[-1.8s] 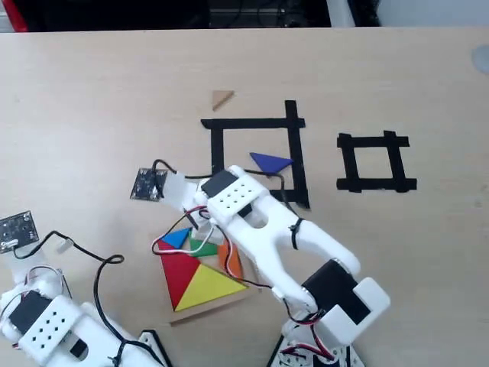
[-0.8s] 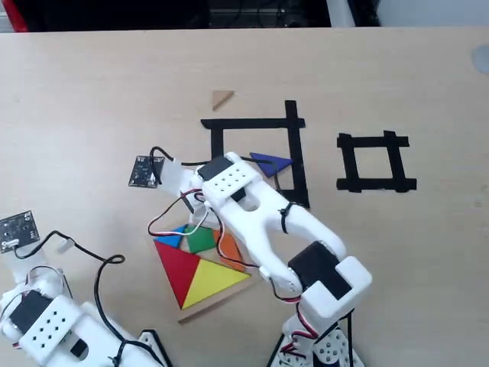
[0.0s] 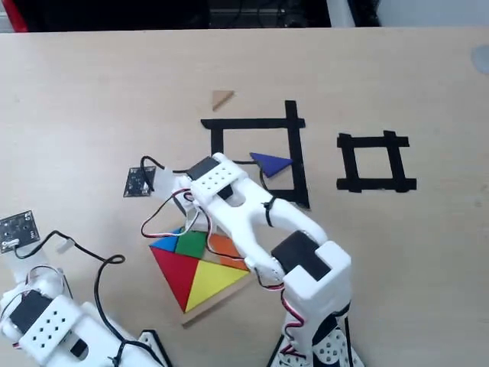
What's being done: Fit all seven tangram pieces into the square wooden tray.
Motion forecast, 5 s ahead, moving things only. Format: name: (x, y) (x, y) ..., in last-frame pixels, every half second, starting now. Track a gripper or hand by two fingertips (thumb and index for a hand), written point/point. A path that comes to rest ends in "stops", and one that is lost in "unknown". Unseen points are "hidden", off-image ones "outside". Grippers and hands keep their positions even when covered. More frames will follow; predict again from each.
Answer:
square wooden tray: (199, 260) (173, 234) (163, 220) (164, 214) (164, 207) (164, 207) (164, 207) (163, 207) (163, 208) (163, 211) (163, 214)
large red triangle: (178, 273) (152, 231) (143, 209) (144, 201) (144, 193) (144, 193) (144, 194) (143, 195) (143, 196) (142, 200) (142, 203)
large yellow triangle: (212, 281) (168, 255) (151, 239) (151, 232) (151, 224) (151, 224) (150, 224) (149, 225) (149, 226) (150, 229) (151, 232)
small light blue triangle: (168, 242) (164, 205) (164, 187) (166, 181) (167, 174) (167, 174) (167, 174) (167, 175) (167, 175) hidden hidden
green square: (192, 244) (178, 218) (173, 204) (174, 198) (175, 192) (175, 192) (175, 192) (173, 193) hidden hidden hidden
orange parallelogram: (228, 252) (195, 245) (182, 237) (182, 229) (183, 221) (183, 221) (182, 222) (178, 229) (178, 229) (179, 231) (181, 233)
left gripper: (55, 287)/(67, 283) (55, 287)/(67, 283) (61, 272)/(74, 269) (72, 248)/(87, 246) (83, 224)/(99, 222) (70, 214)/(85, 210) (70, 213)/(84, 210) (68, 215)/(82, 211) (61, 216)/(75, 212) stops
right gripper: (204, 229)/(210, 220) (206, 211)/(212, 203) (210, 204)/(217, 196) (217, 203)/(224, 196) (223, 203)/(231, 196) (205, 206)/(214, 199) (198, 210)/(206, 203) (187, 216)/(195, 208) (177, 215)/(186, 207) (174, 222)/(182, 214) (173, 222)/(180, 215)

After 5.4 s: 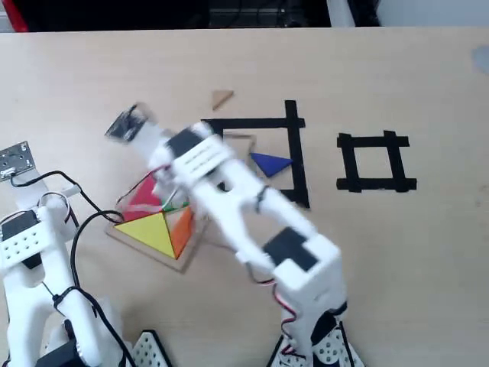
dark purple triangle: (270, 164) hidden (270, 164) hidden hidden hidden hidden hidden hidden (261, 169) (264, 173)
right gripper: (179, 203)/(186, 196) (259, 175)/(267, 168) (264, 177)/(274, 167) (260, 174)/(271, 161) (259, 181)/(272, 165) (259, 187)/(273, 168) (266, 193)/(283, 172) (268, 199)/(286, 178) (272, 203)/(287, 180) (265, 183)/(277, 166) (254, 179)/(271, 165)

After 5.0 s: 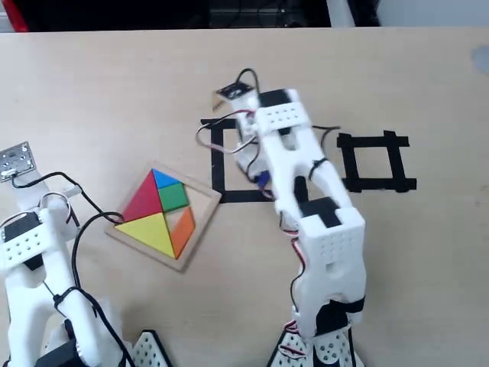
dark purple triangle: (264, 173) (264, 173) (263, 173) (262, 173) (261, 173) (258, 172) (252, 172) (239, 176) (225, 180) (207, 197) (200, 202)
left gripper: (61, 217)/(75, 213) (77, 214)/(92, 211) (78, 213)/(92, 210) (78, 213)/(92, 210) (78, 213)/(92, 210) (78, 213)/(92, 210) (76, 214)/(91, 211) (69, 217)/(83, 213) (62, 220)/(76, 216) (53, 225)/(67, 219) (53, 225)/(67, 219)
right gripper: (254, 179)/(271, 165) (242, 180)/(265, 168) (246, 177)/(269, 166) (250, 175)/(271, 164) (251, 173)/(270, 164) (248, 173)/(266, 163) (243, 174)/(261, 164) (229, 178)/(247, 167) (215, 182)/(232, 171) (196, 197)/(213, 186) (190, 201)/(207, 191)

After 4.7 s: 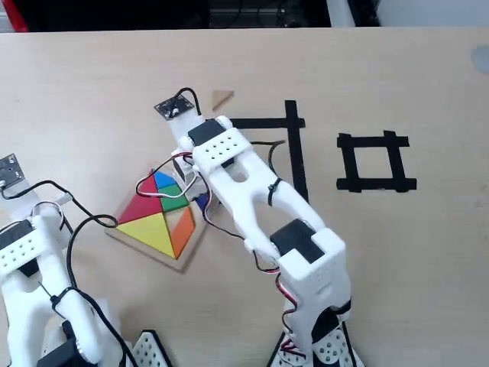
dark purple triangle: (203, 199) (199, 204) (196, 209) (196, 207) (196, 206) hidden hidden hidden hidden (200, 203) (200, 203)
left gripper: (53, 225)/(67, 219) (53, 225)/(67, 219) (53, 225)/(67, 219) (53, 225)/(67, 219) (53, 225)/(67, 219) (53, 225)/(67, 219) (53, 225)/(67, 219) (60, 222)/(74, 218) (77, 216)/(91, 214) (93, 209)/(108, 209) (102, 220)/(116, 220)
right gripper: (193, 199)/(209, 188) (189, 203)/(206, 193) (185, 210)/(202, 198) (182, 213)/(199, 200) (177, 219)/(192, 208) (171, 226)/(181, 217) (170, 226)/(178, 218) (197, 223)/(206, 216) (258, 219)/(268, 214) (319, 216)/(330, 213) (318, 227)/(330, 224)

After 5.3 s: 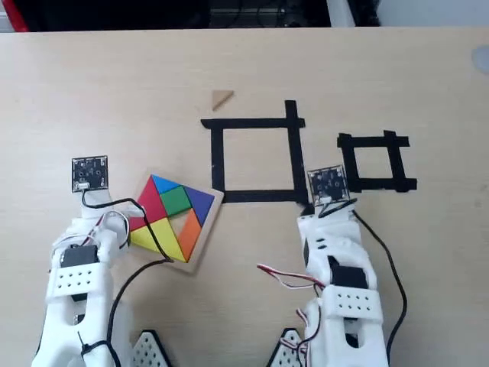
orange parallelogram: (189, 235) (189, 235) (189, 235) (189, 235) (189, 235) (189, 235) (186, 236) (180, 237) (180, 236) (184, 236) (185, 238)
small tan wooden triangle: (221, 98) (221, 98) (221, 98) (219, 101) (217, 105) (214, 112) stops
left gripper: (108, 226)/(121, 227) (113, 229)/(126, 231) (117, 233)/(130, 235) (119, 233)/(132, 235) (120, 232)/(133, 235) (120, 232)/(133, 235) (115, 233)/(128, 234) (108, 233)/(121, 233) (110, 232)/(123, 232) (111, 233)/(124, 233) (102, 236)/(116, 235)
right gripper: (318, 233)/(329, 231) (314, 235)/(325, 233) (310, 237)/(322, 234) (309, 244)/(321, 240) (309, 250)/(321, 247) (309, 252)/(321, 248) (304, 253)/(315, 249) (294, 257)/(305, 251) (290, 257)/(300, 251) (294, 256)/(304, 250) (304, 251)/(314, 246)
human hand: outside outside outside outside (288, 100)/(265, 87) (393, 92)/(387, 60) outside outside outside outside outside

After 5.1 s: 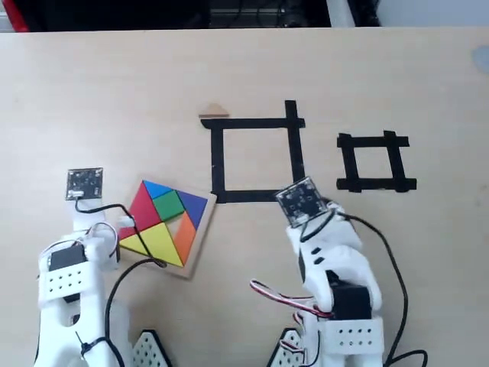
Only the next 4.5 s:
small tan wooden triangle: (214, 112) (214, 112) (214, 112) hidden hidden hidden hidden hidden (225, 119) (225, 119)
right gripper: (306, 250)/(316, 245) (272, 189)/(285, 180) (238, 127)/(253, 115) (213, 118)/(233, 104) (204, 120)/(225, 108) (211, 127)/(230, 118) (223, 135)/(239, 126) (240, 121)/(255, 111) (257, 107)/(270, 97) (260, 102)/(273, 92)

